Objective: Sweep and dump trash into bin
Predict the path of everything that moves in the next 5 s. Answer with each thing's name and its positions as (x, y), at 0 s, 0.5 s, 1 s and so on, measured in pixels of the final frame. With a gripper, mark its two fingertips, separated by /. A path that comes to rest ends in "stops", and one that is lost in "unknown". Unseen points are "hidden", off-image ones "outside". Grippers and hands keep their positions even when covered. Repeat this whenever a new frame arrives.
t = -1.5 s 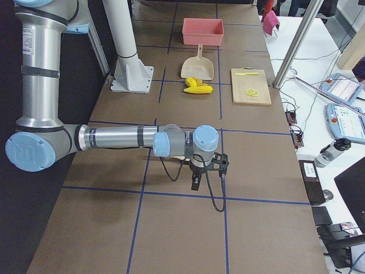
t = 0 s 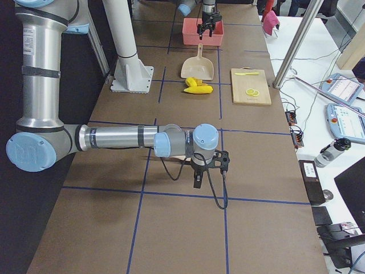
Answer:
wooden hand brush with black bristles: (183, 158) (183, 158) (183, 158) (183, 158) (183, 158) (183, 158) (186, 148) (189, 137) (190, 130) (190, 126) (190, 120)
robot's left gripper: (208, 40)/(199, 43) (207, 44)/(196, 45) (207, 46)/(196, 47) (207, 46)/(196, 48) (207, 47)/(196, 48) (208, 47)/(196, 48) (208, 47)/(197, 48) (207, 48)/(195, 48) (203, 52)/(192, 51) (201, 56)/(190, 55) (200, 58)/(193, 58)
robot's right gripper: (199, 165)/(197, 184) (196, 163)/(196, 181) (188, 156)/(186, 173) (184, 140)/(179, 155) (172, 148)/(166, 162) (169, 149)/(165, 163) (169, 151)/(167, 156) (173, 134)/(172, 139) (175, 127)/(174, 131) (174, 124)/(174, 128) (175, 119)/(175, 123)

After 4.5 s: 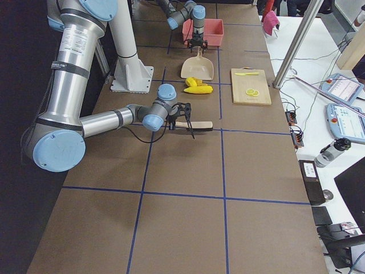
wooden hand brush with black bristles: (190, 126) (190, 120) (189, 115) (189, 107) (189, 100) (187, 95) (188, 88) (189, 83) (189, 82) (189, 83) (191, 88)
beige dustpan: (197, 66) (196, 66) (196, 66) (197, 67) (200, 68) (203, 69) (203, 72) (203, 74) (203, 75) (206, 76) (209, 75)
yellow toy corn cob: (198, 90) (198, 90) (198, 90) (198, 90) (199, 89) (199, 89) (201, 84) (203, 80) (203, 80) (207, 82) (209, 80)
yellow lumpy toy vegetable: (191, 82) (191, 82) (191, 82) (191, 82) (191, 82) (192, 83) (197, 77) (201, 72) (201, 73) (203, 75) (204, 74)
orange-yellow toy food piece: (200, 83) (200, 83) (200, 83) (200, 83) (200, 83) (201, 83) (209, 83) (215, 83) (216, 82) (220, 81) (222, 80)
robot's left gripper: (201, 56)/(190, 55) (200, 58)/(193, 58) (199, 59)/(195, 58) (200, 59)/(196, 59) (202, 60)/(198, 60) (203, 61)/(199, 61) (203, 65)/(199, 66) (201, 68)/(197, 68) stops
robot's right gripper: (174, 124)/(174, 128) (175, 119)/(175, 123) (174, 113)/(174, 117) (174, 105)/(173, 109) (174, 97)/(174, 100) (173, 92)/(173, 95) (174, 86)/(174, 89) (175, 82)/(175, 85) stops

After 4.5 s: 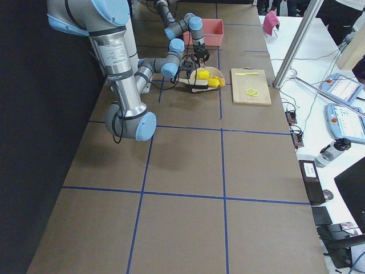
wooden hand brush with black bristles: (189, 83) (191, 88) (192, 96) (194, 110) (195, 118) (194, 123) (194, 128) (192, 133) (191, 139) (189, 144) (189, 146)
beige dustpan: (206, 76) (209, 75) (211, 69) (214, 54) (214, 41) (210, 29) (207, 18) (205, 11) stops
yellow toy corn cob: (207, 82) (209, 80) (211, 74) (213, 58) (212, 45) (209, 33) (206, 22) (201, 18) (196, 22) (190, 25) (189, 28)
yellow lumpy toy vegetable: (203, 75) (204, 74) (206, 69) (209, 53) (209, 39) (206, 28) (203, 16) (202, 10) (203, 8) (204, 7) hidden
orange-yellow toy food piece: (220, 81) (222, 80) (225, 74) (228, 58) (226, 45) (222, 33) (218, 22) (215, 15) (214, 14) (214, 13) (209, 21)
robot's left gripper: (203, 69)/(198, 70) (203, 69)/(199, 70) (205, 67)/(201, 68) (208, 53)/(204, 54) (208, 32)/(204, 33) (206, 16)/(203, 17) (202, 9)/(198, 10) (201, 7)/(198, 8) (204, 3)/(200, 4) outside outside
robot's right gripper: (174, 80)/(173, 83) (174, 81)/(173, 85) (177, 92)/(176, 96) (177, 109)/(176, 112) (177, 119)/(176, 123) (177, 124)/(176, 128) (176, 128)/(175, 131) (172, 135)/(172, 138) (171, 142)/(171, 146) stops

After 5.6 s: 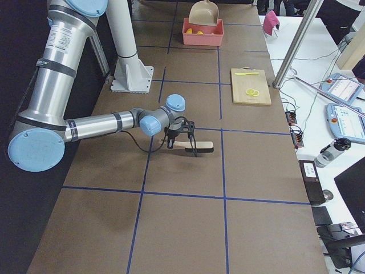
wooden hand brush with black bristles: (189, 146) (189, 146) (189, 145) (189, 145) (189, 145) (189, 144) (189, 144) (188, 146) (187, 148) (186, 150) (184, 152)
beige dustpan: (204, 11) (203, 30) (199, 48) (193, 63) (193, 65) stops
robot's left gripper: (208, 2)/(204, 2) (211, 16)/(207, 16) (201, 44)/(197, 44) (196, 55)/(191, 55) (196, 57)/(192, 57) (196, 57)/(192, 57) (199, 56)/(191, 56) (202, 49)/(190, 50) (203, 35)/(191, 37) (204, 25)/(194, 28) (208, 16)/(197, 19)
robot's right gripper: (171, 144)/(170, 148) (171, 144)/(170, 148) (171, 144)/(171, 148) (172, 143)/(171, 147) (172, 143)/(171, 147) (172, 142)/(172, 146) (172, 142)/(172, 146) (172, 141)/(172, 145) (171, 144)/(171, 148) (168, 148)/(167, 152) (166, 150)/(165, 154)

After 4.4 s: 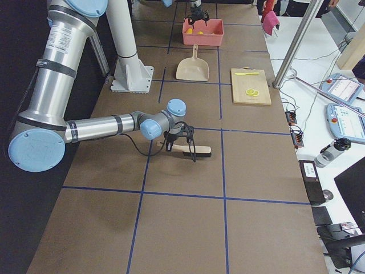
robot's left gripper: (204, 28)/(193, 31) (207, 18)/(196, 20) (210, 12)/(199, 15) (210, 11)/(199, 14) (212, 8)/(201, 12) outside/(204, 3) outside/(205, 1) outside stops
robot's right gripper: (169, 147)/(168, 151) (166, 150)/(166, 154) (166, 150)/(165, 154) (165, 152)/(165, 156) (166, 146)/(165, 156) (178, 137)/(175, 153) (183, 150)/(180, 168) (183, 159)/(181, 178) (187, 159)/(185, 178) (187, 159)/(185, 178) (194, 167)/(194, 187)

